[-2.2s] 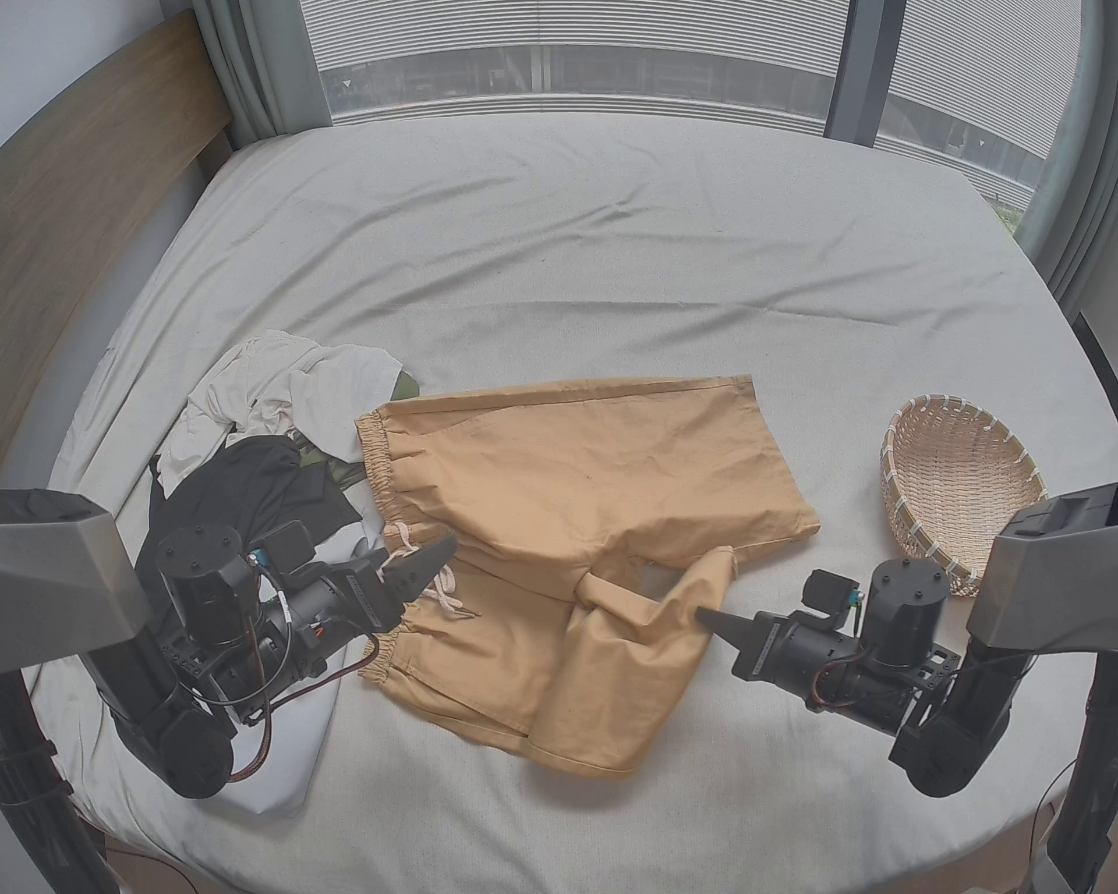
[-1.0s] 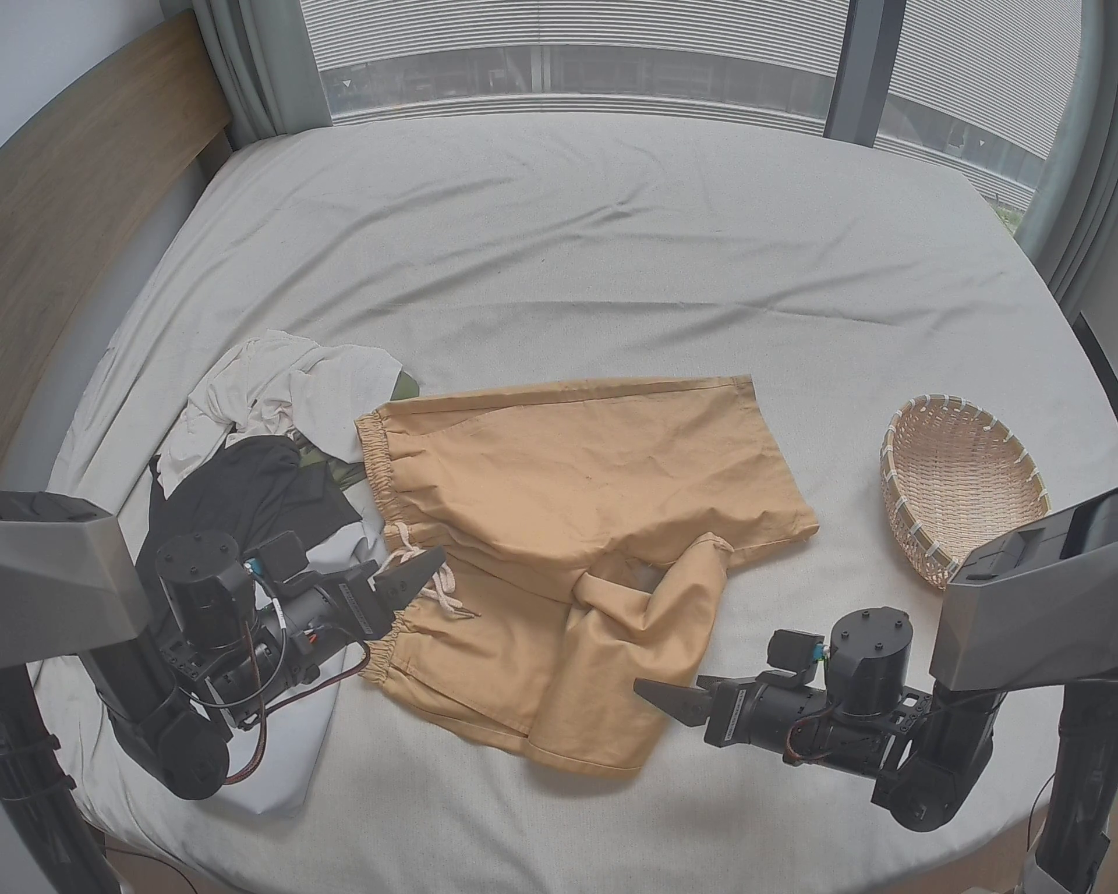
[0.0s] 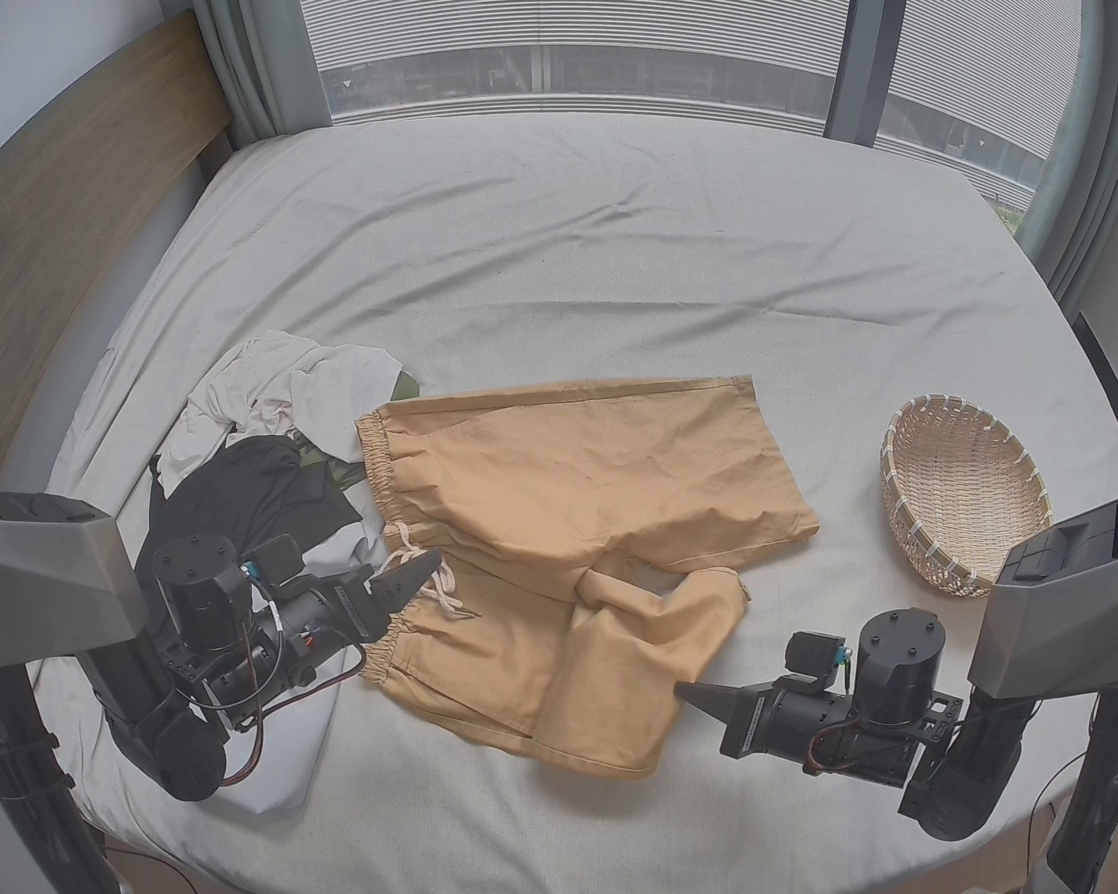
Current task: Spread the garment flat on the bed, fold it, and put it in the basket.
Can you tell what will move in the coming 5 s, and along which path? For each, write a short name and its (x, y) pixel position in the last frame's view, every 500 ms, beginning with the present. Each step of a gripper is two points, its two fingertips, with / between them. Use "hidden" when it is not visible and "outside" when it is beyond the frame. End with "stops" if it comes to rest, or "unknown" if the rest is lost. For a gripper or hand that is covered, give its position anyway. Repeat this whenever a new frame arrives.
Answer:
robot's left gripper: (371, 567)/(435, 555) (371, 571)/(436, 559) (374, 577)/(438, 565) (368, 578)/(432, 566) (366, 587)/(430, 575) (360, 591)/(424, 578) (355, 589)/(418, 575) (354, 590)/(416, 575) (346, 587)/(408, 572) stops
robot's right gripper: (678, 679)/(681, 678) (624, 627)/(627, 627) (564, 576)/(621, 582) (577, 586)/(636, 592) (643, 672)/(702, 664) (643, 699)/(706, 686) (577, 687)/(642, 668) (545, 689)/(611, 671) (541, 706)/(606, 688) (582, 695)/(587, 694) (698, 673)/(700, 673)

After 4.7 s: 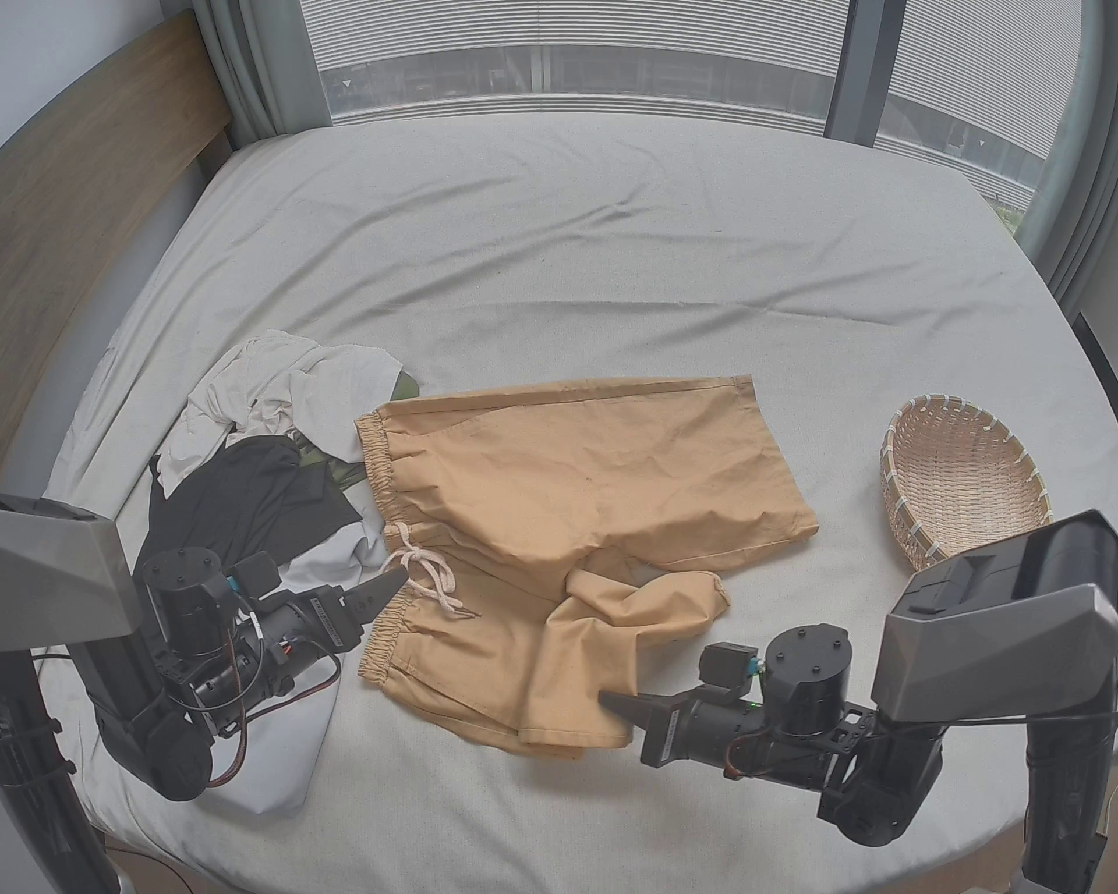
tan drawstring shorts: (568, 541) (582, 557) (587, 558) (592, 559) (592, 559) (592, 559) (590, 561) (581, 570) stops
robot's left gripper: (341, 588)/(402, 571) (342, 589)/(403, 572) (341, 600)/(402, 584) (345, 637)/(407, 622) (358, 671)/(419, 656) (388, 674)/(445, 659) (387, 674)/(392, 673) (339, 666)/(343, 665) (324, 671)/(368, 657) (321, 643)/(378, 625) (365, 658)/(428, 648)
robot's right gripper: (609, 689)/(612, 688) (739, 662)/(741, 661) (782, 666)/(785, 666) (773, 666)/(825, 662) (792, 651)/(860, 651) (794, 651)/(862, 651) (794, 654)/(862, 653) (791, 658)/(860, 656) (780, 670)/(848, 669) (738, 691)/(804, 695) (729, 692)/(793, 696)

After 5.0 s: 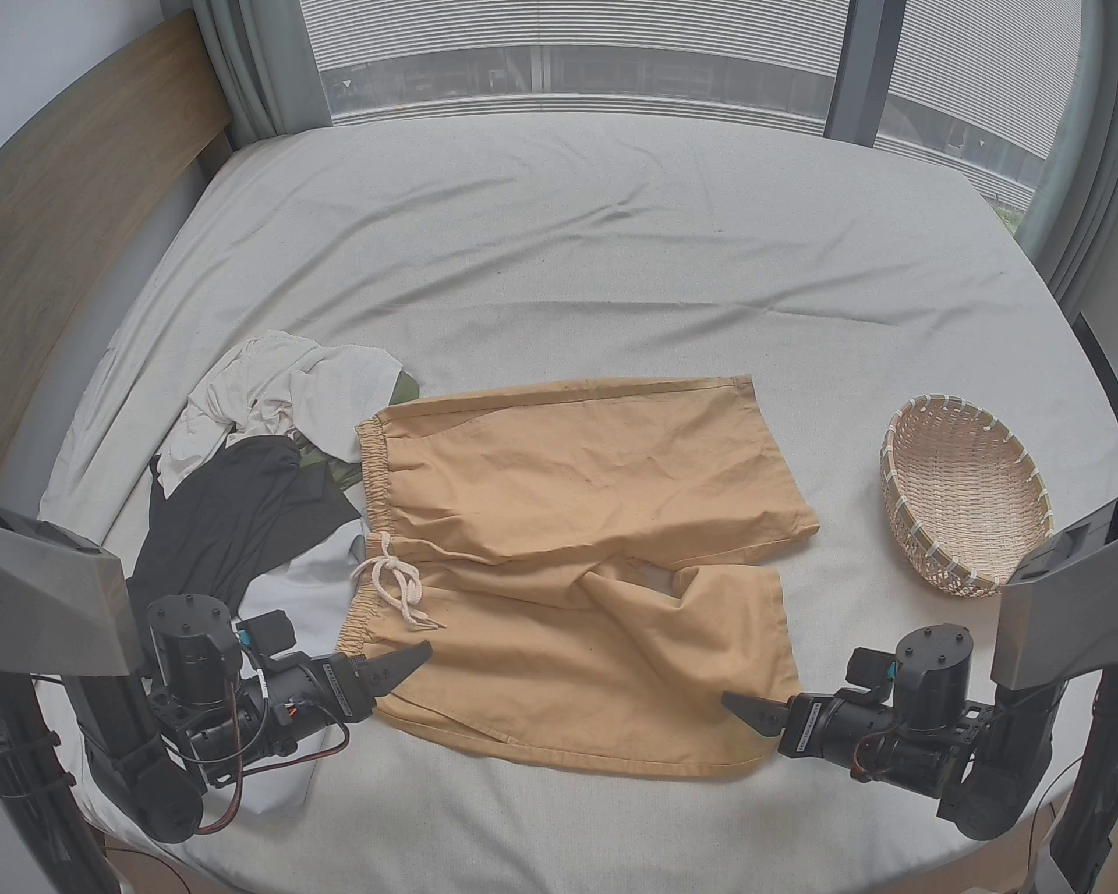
robot's left gripper: (365, 658)/(428, 648) (370, 663)/(433, 655) (369, 668)/(432, 659) (371, 673)/(434, 665) (370, 677)/(433, 669) (371, 680)/(434, 672) (368, 688)/(432, 680) (360, 694)/(424, 683) (346, 692)/(407, 678) (335, 692)/(397, 675) (362, 680)/(379, 675)
robot's right gripper: (729, 692)/(793, 696) (750, 684)/(811, 688) (764, 592)/(818, 618) (750, 552)/(788, 600) (760, 575)/(771, 588) (803, 574)/(805, 577) (822, 544)/(824, 546) (833, 537)/(835, 539) (819, 508)/(857, 552) (834, 513)/(871, 556) (831, 536)/(871, 575)

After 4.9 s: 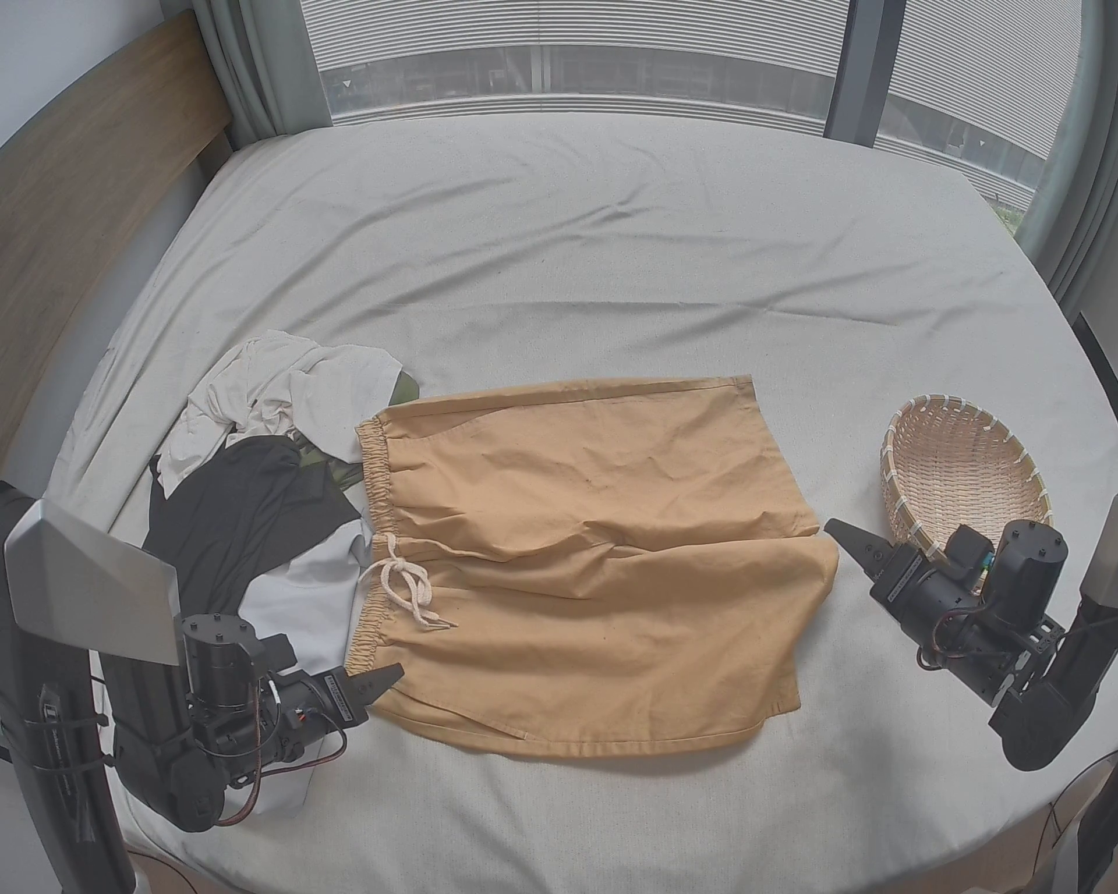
tan drawstring shorts: (585, 566) (585, 566) (585, 566) (585, 566) (586, 566) (590, 569) (595, 575) (598, 588) (596, 583) (590, 566) (597, 522)
robot's left gripper: (353, 683)/(395, 670) (360, 676)/(364, 674) (363, 675)/(367, 674) (365, 676)/(370, 674) (363, 675)/(368, 674) (366, 674)/(371, 673) (367, 697)/(372, 696) (358, 718)/(363, 718) (358, 724)/(364, 724) (347, 649)/(351, 648) (321, 552)/(325, 549)
robot's right gripper: (833, 523)/(871, 565) (812, 585)/(858, 616) (788, 683)/(844, 698) (758, 690)/(813, 702) (789, 691)/(793, 691) (822, 693)/(825, 694) (840, 711)/(843, 711) (851, 727)/(854, 727) (853, 720)/(856, 720) (870, 597)/(873, 598) (885, 464)/(887, 466)

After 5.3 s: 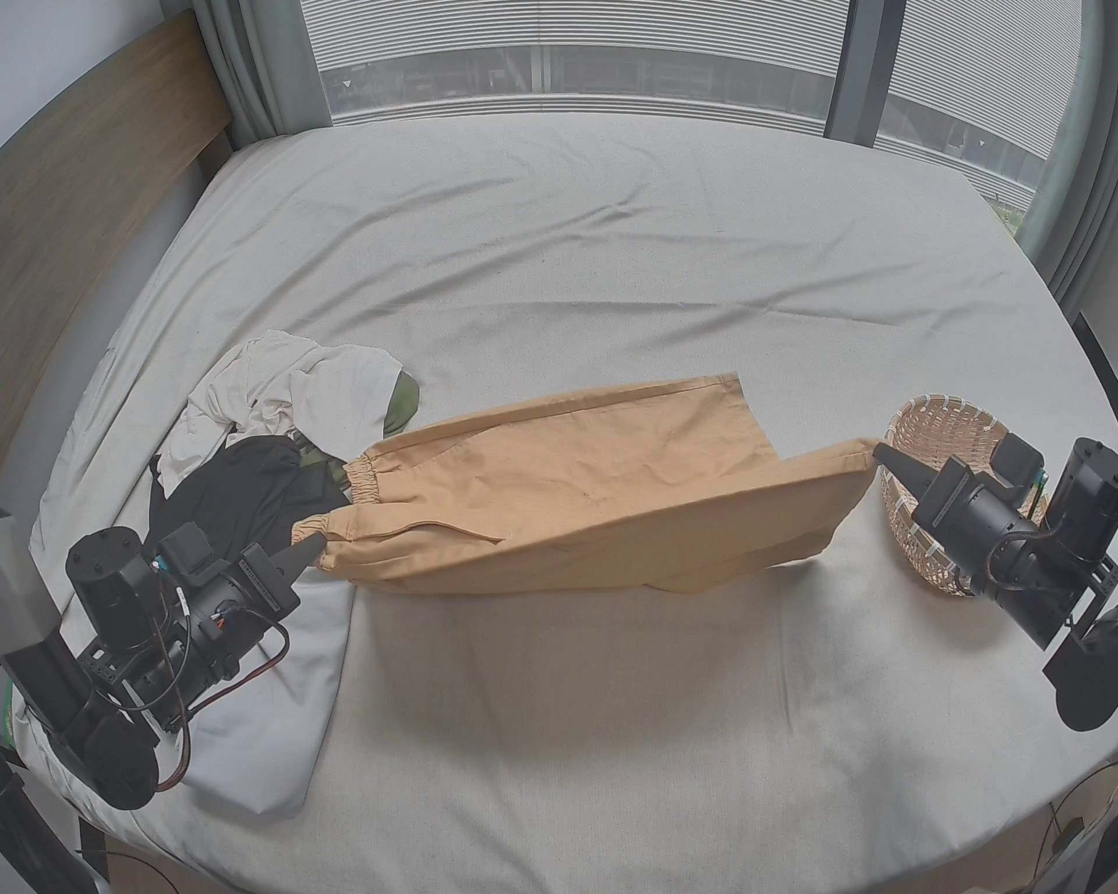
tan drawstring shorts: (601, 496) (600, 494) (594, 490) (586, 484) (584, 487) (582, 498) (582, 498) (582, 498) (582, 498) (585, 500) (614, 525)
robot's left gripper: (315, 539)/(319, 536) (312, 526)/(316, 522) (309, 510)/(313, 505) (322, 492)/(325, 488) (337, 479)/(343, 472) (300, 490)/(340, 438) (336, 573)/(388, 537) (337, 614)/(398, 596) (334, 621)/(395, 603) (332, 631)/(392, 612) (331, 643)/(391, 624)
robot's right gripper: (883, 441)/(885, 443) (859, 400)/(861, 402) (834, 365)/(837, 368) (808, 352)/(811, 354) (794, 349)/(799, 353) (791, 350)/(837, 392) (793, 489)/(839, 528) (753, 540)/(803, 575) (717, 507)/(767, 542) (740, 518)/(744, 521) (787, 556)/(790, 558)

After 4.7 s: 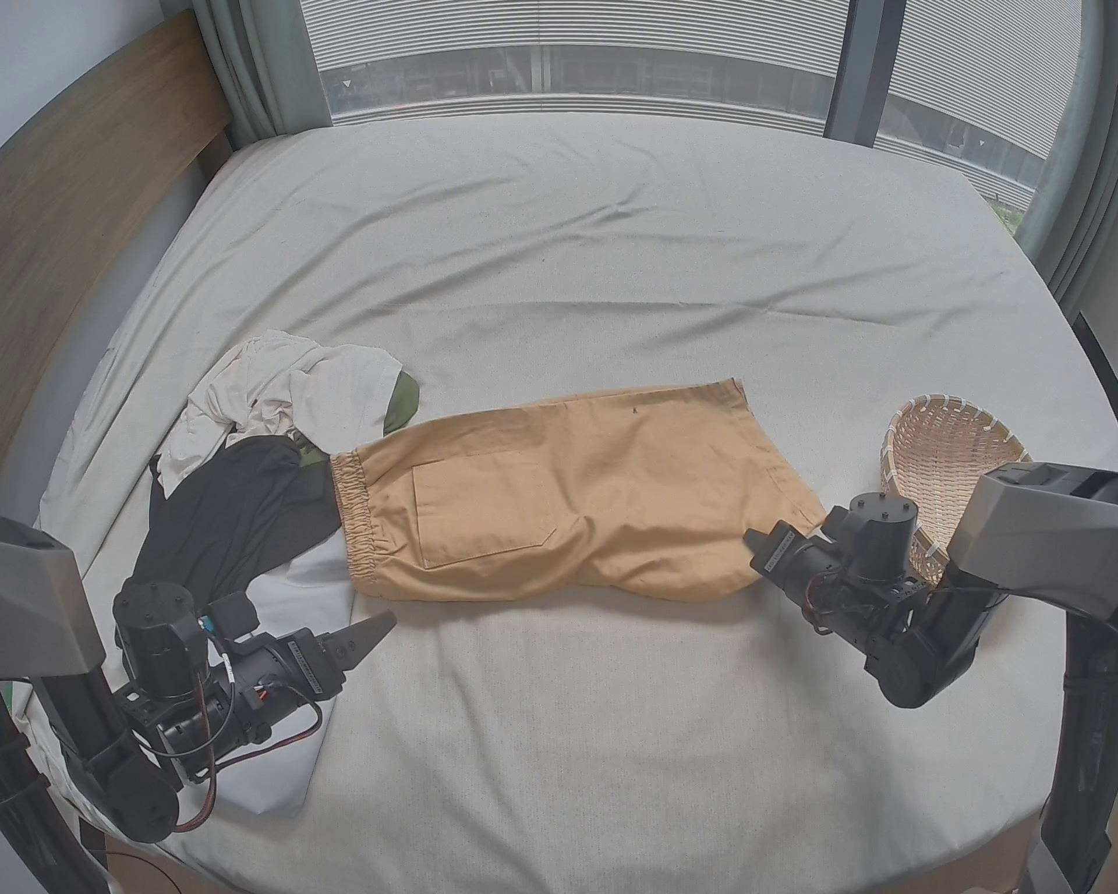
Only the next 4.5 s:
tan drawstring shorts: (587, 501) (632, 540) (644, 557) (642, 560) (641, 561) (641, 561) (602, 570) (563, 579) (559, 582) (608, 574)
robot's left gripper: (330, 636)/(390, 617) (335, 643)/(396, 624) (365, 624)/(425, 604) (396, 600)/(450, 573) (432, 579)/(484, 551) (425, 577)/(460, 557) (417, 575)/(422, 571) (312, 578)/(317, 573) (378, 549)/(384, 544) (517, 514)/(524, 511)
robot's right gripper: (752, 532)/(755, 534) (816, 572)/(819, 573) (815, 576)/(856, 596) (828, 583)/(882, 606) (837, 576)/(888, 599) (832, 578)/(883, 601) (830, 582)/(881, 604) (805, 587)/(855, 608) (797, 591)/(846, 610) (842, 557)/(879, 581)

